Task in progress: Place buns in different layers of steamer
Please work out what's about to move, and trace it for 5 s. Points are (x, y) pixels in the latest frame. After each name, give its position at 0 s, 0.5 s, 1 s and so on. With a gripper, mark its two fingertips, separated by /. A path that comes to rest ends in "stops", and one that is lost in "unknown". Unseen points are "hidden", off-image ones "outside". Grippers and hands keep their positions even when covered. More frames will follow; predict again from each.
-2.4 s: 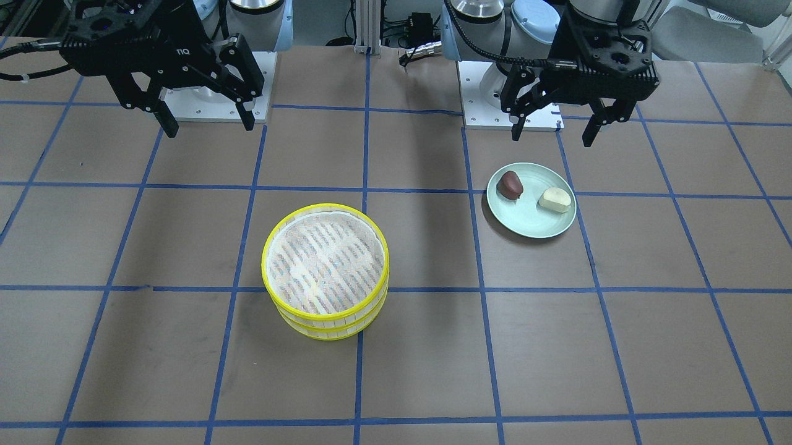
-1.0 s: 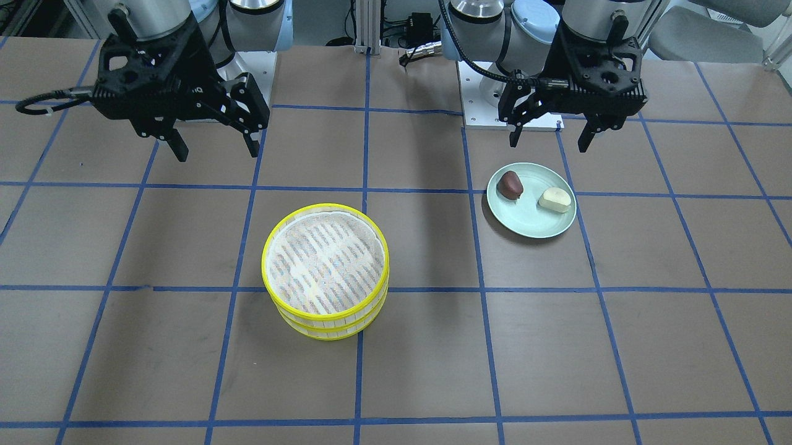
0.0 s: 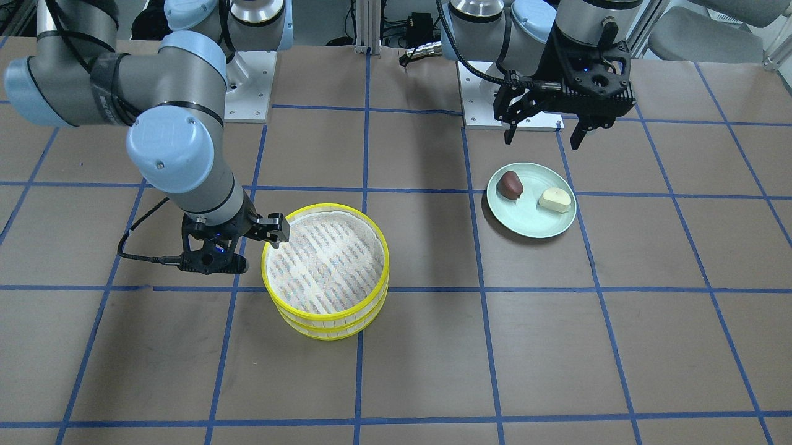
yellow-rimmed steamer layer: (325, 265) (323, 261) (318, 254) (303, 238) (252, 210) (201, 183) (155, 157) (157, 153) (159, 151) stops
robot's left gripper: (570, 147)/(510, 143) (587, 150)/(527, 148) (598, 157)/(540, 157) (623, 163)/(567, 162) (629, 170)/(576, 166) (625, 177)/(573, 172) (606, 195)/(559, 189) (589, 201)/(547, 196) (582, 199)/(547, 194) (573, 198)/(541, 192) (575, 198)/(543, 191)
robot's right gripper: (275, 242)/(227, 240) (269, 249)/(247, 248) (262, 249)/(257, 248) (245, 224)/(241, 224) (180, 178)/(175, 178) (87, 154)/(82, 154) (77, 147)/(71, 147) (79, 144)/(73, 144) (83, 142)/(77, 142) stops

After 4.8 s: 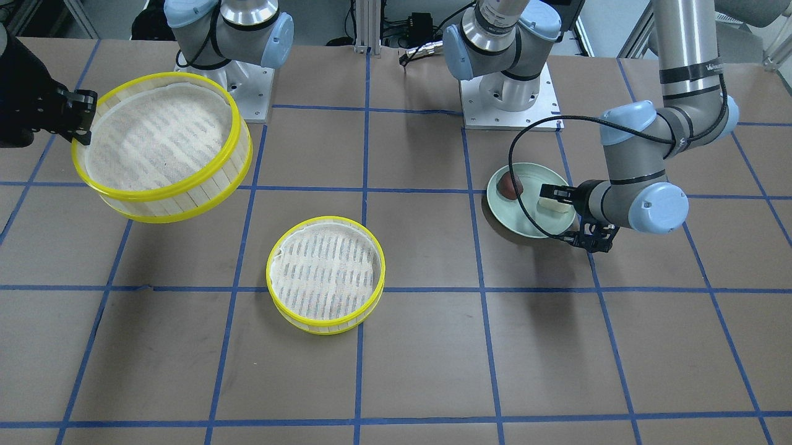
yellow-rimmed steamer layer: (162, 147) (165, 145) (167, 143) (169, 141) (170, 141) (170, 141) (170, 141) (170, 142) (170, 147) (170, 152) (226, 197)
white bun: (554, 199) (555, 201) (555, 204) (556, 206) (507, 219) (453, 233) (399, 244) (360, 252) (357, 265) (355, 278) (354, 282)
robot's left gripper: (576, 198)/(544, 192) (564, 201)/(534, 196) (550, 205)/(541, 203) (560, 214)/(555, 214) (550, 230)/(545, 230) (485, 245)/(480, 245) (409, 256)/(404, 256) (358, 263)/(354, 263) (361, 264)/(332, 265) (406, 264)/(363, 270) (489, 238)/(445, 248)
robot's right gripper: (85, 138)/(80, 139) (91, 136)/(85, 136) (94, 134)/(88, 134) (94, 134)/(89, 134) (94, 134)/(88, 134) (94, 134)/(88, 134) (94, 134)/(88, 134) (94, 133)/(88, 134) (94, 134)/(88, 134) (94, 136)/(88, 136) (140, 187)/(135, 187)

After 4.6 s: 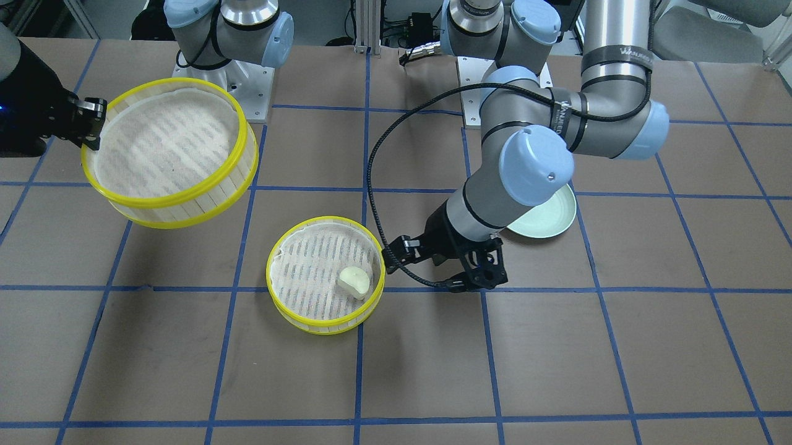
yellow-rimmed steamer layer: (170, 153) (250, 215) (293, 245) (310, 255) (322, 261) stops
brown bun: hidden (510, 185) (510, 185) (510, 185) (510, 185) (510, 185) (510, 185) (511, 186) (520, 188) (539, 190) (498, 204)
robot's left gripper: (432, 261)/(388, 269) (510, 227)/(466, 237) (544, 197)/(505, 208) (532, 181)/(497, 191) (528, 181)/(496, 191) (530, 185)/(500, 194) (525, 185)/(497, 193) (522, 186)/(500, 192) (519, 188)/(513, 189) (539, 191)/(535, 192) (553, 204)/(548, 205)
robot's right gripper: (96, 145)/(90, 145) (171, 206)/(166, 206) (242, 245)/(237, 244) (253, 253)/(249, 253) (260, 254)/(255, 254) (264, 254)/(260, 254) (265, 255)/(260, 255) (262, 254)/(257, 254) (261, 254)/(257, 254) (270, 245)/(239, 245) (267, 169)/(201, 170)

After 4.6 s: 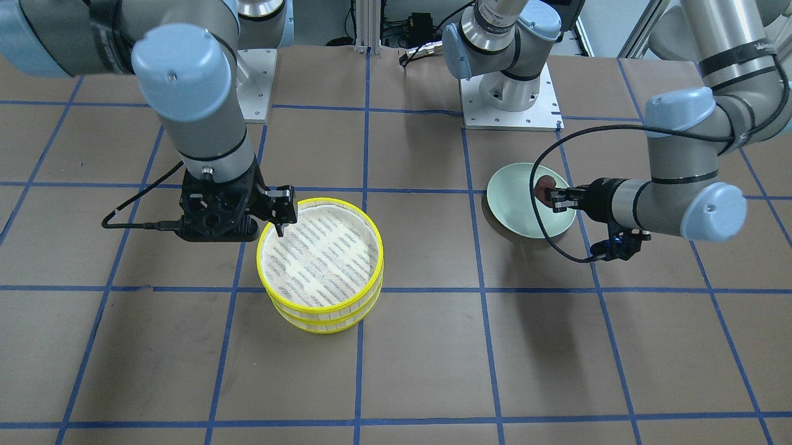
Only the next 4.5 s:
brown bun: (544, 190) (479, 209) (414, 228) (362, 244) (326, 255) (297, 264) stops
robot's left gripper: (550, 193)/(546, 194) (538, 210)/(533, 211) (443, 234)/(439, 236) (349, 238)/(345, 239) (317, 242)/(305, 245) (353, 244)/(308, 256) (437, 252)/(388, 259) (536, 202)/(477, 206) (570, 142)/(507, 147) (567, 131)/(504, 132)
robot's right gripper: (277, 231)/(228, 231) (262, 141)/(195, 142) (257, 102)/(189, 102) (258, 95)/(190, 96) (260, 95)/(193, 96) (261, 95)/(193, 96) (261, 95)/(194, 96) (263, 95)/(195, 96) (260, 96)/(192, 97) (254, 97)/(186, 96)

